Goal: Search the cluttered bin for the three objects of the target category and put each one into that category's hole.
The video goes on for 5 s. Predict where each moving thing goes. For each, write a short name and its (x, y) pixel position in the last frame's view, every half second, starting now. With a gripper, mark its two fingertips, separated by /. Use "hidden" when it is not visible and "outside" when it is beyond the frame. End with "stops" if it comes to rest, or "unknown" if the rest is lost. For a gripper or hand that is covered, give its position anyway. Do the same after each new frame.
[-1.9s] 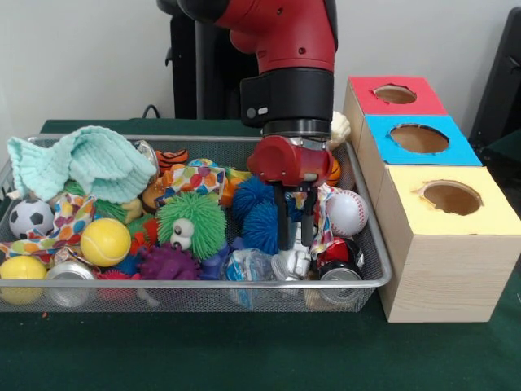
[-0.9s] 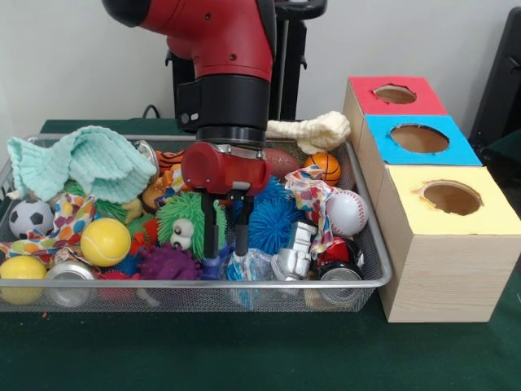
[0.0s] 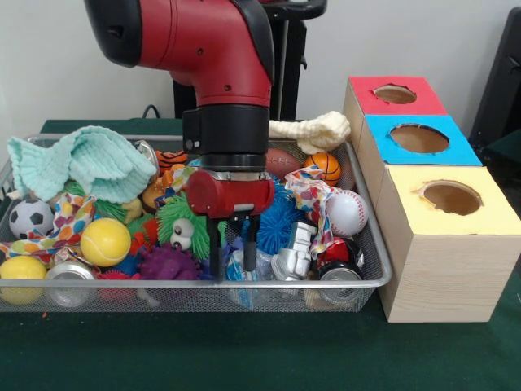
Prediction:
gripper: (246, 272)/(223, 277) (254, 273)/(232, 279) (251, 259)/(227, 266) (258, 248)/(235, 255) (267, 249)/(244, 256) (269, 250)/(246, 258) (271, 252)/(248, 259) (275, 255)/(253, 263) (276, 256)/(254, 265) (273, 259)/(253, 266) (271, 262)/(254, 268)

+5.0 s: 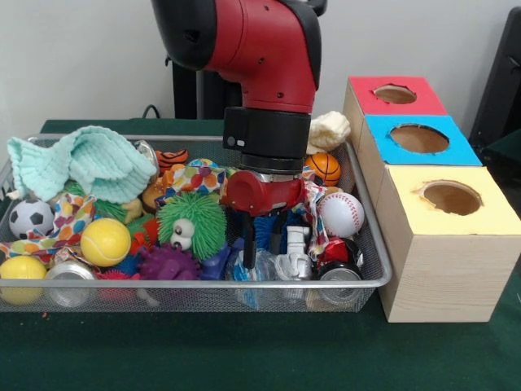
crushed clear plastic bottle: (256, 276) (255, 278) (249, 276) (232, 271) (215, 229) (221, 186) (291, 141) (372, 105) (415, 90) (443, 95) (440, 101)
gripper: (272, 261)/(255, 267) (269, 271)/(251, 277) (266, 276)/(261, 278) (248, 273)/(242, 274) (208, 242)/(201, 242) (213, 186)/(205, 188) (284, 143)/(277, 147) (371, 102)/(365, 106) (430, 84)/(426, 88) (459, 92)/(454, 96) (454, 95)/(449, 99)

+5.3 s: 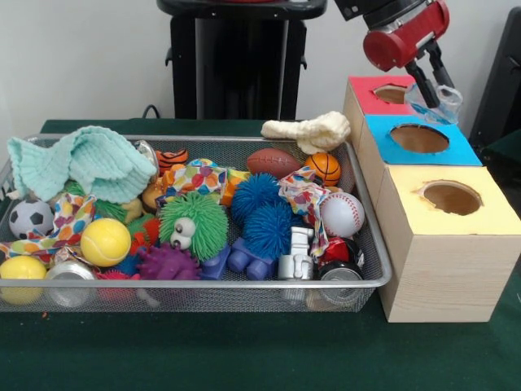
crushed clear plastic bottle: (433, 103) (418, 116) (424, 131) (422, 139) hidden hidden hidden hidden hidden hidden hidden
gripper: (447, 98)/(443, 102) (423, 114)/(418, 118) (438, 128)/(434, 131) (432, 139)/(429, 142) (428, 140)/(411, 152) (426, 140)/(408, 152) (418, 126)/(401, 139) (359, 115)/(337, 126) (320, 120)/(297, 128) (282, 137)/(260, 143) (227, 144)/(201, 148)

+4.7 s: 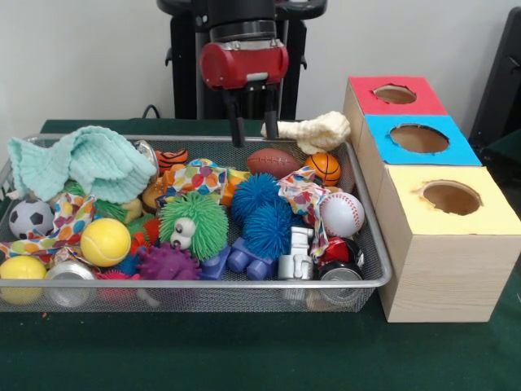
gripper: (271, 140)/(248, 145) (209, 145)/(181, 149) (141, 155)/(109, 156) (118, 176)/(85, 176) (151, 190)/(121, 191) (138, 199)/(109, 200) (97, 209)/(65, 208) (65, 221)/(31, 220) (53, 234)/(20, 234) stops

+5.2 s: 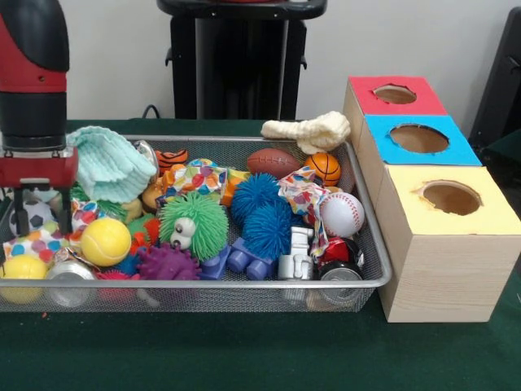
polka-dot wrapping paper strip: (55, 235) (73, 235) (96, 237) (110, 234) (119, 232) (128, 226) (145, 214) (168, 199) (187, 189) (234, 178) (265, 159)
crushed clear plastic bottle: hidden (121, 226) (137, 224) (147, 221) (155, 217) (165, 211) (182, 201) (205, 189) (223, 180) (270, 162) (303, 143)
polka-dot wrapping paper piece: (194, 182) (200, 182) (215, 182) (221, 182) (227, 183) (234, 184) (241, 185) (250, 183) (258, 175) (291, 155) (320, 134)
yellow tennis ball: (106, 242) (107, 242) (116, 238) (123, 236) (129, 234) (133, 233) (127, 257) (127, 277) stops
small soccer ball: (32, 220) (39, 222) (42, 229) stops
green puffer ball with eyes: (193, 226) (196, 226) (207, 226) (210, 226) (215, 226) (220, 226) (228, 226) (238, 228) (243, 232) (247, 259) (246, 271)
multicoloured spiky caterpillar toy: (132, 254) (133, 253) (142, 253) (146, 250) (153, 247) (160, 245) (171, 239) (183, 230) (192, 224) (189, 227) (189, 229)
purple spiky toy: (168, 272) (168, 272) (173, 270) (175, 270) (178, 270) (182, 270) (187, 269) (190, 267) (188, 264) (185, 265) (183, 265)
mint green cloth: (81, 163) (81, 163) (81, 163) (84, 163) (85, 163) (85, 164) (85, 164) (87, 164) (90, 162) (101, 165) (103, 165)
orange toy block: (198, 184) (199, 184) (200, 184) (202, 184) (204, 184) (206, 184) (210, 184) (215, 183) (218, 183) stops
gripper: (57, 234)/(25, 235) (82, 248)/(51, 251) (111, 250)/(82, 255) (118, 249)/(118, 249) (129, 245)/(129, 245) (138, 240)/(138, 240) (157, 228)/(157, 228) (180, 215)/(180, 215) (193, 209)/(193, 209) (240, 189)/(240, 189) (276, 165)/(276, 165)

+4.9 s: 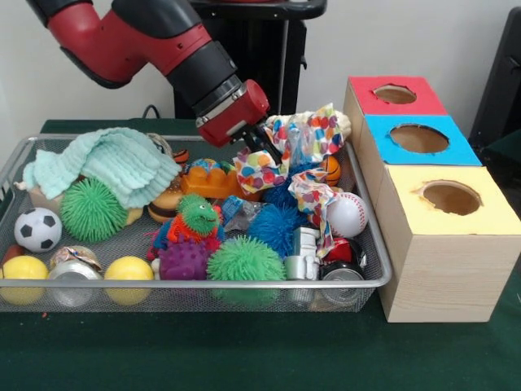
polka-dot wrapping paper strip: (264, 160) (271, 154) (277, 156) (285, 166) (291, 169) (292, 169) (306, 158) (321, 142) (323, 138) (325, 137) (330, 133)
crushed clear plastic bottle: (302, 144) (309, 137) (313, 137) (325, 148) (331, 152) (333, 152) (345, 150) (350, 125) (349, 118) (351, 115) (353, 108)
polka-dot wrapping paper piece: (319, 135) (326, 130) (330, 132) (337, 143) (341, 149) (342, 149) (337, 150) (316, 157) (312, 159) stops
gripper: (273, 168)/(273, 168) (281, 161)/(281, 161) (284, 160)/(284, 160) (294, 174)/(294, 174) (300, 177)/(300, 177) (300, 177)/(300, 177) (310, 168)/(310, 168) (334, 148)/(334, 148) (335, 144)/(335, 144) (336, 141)/(336, 141) (340, 138)/(340, 138)

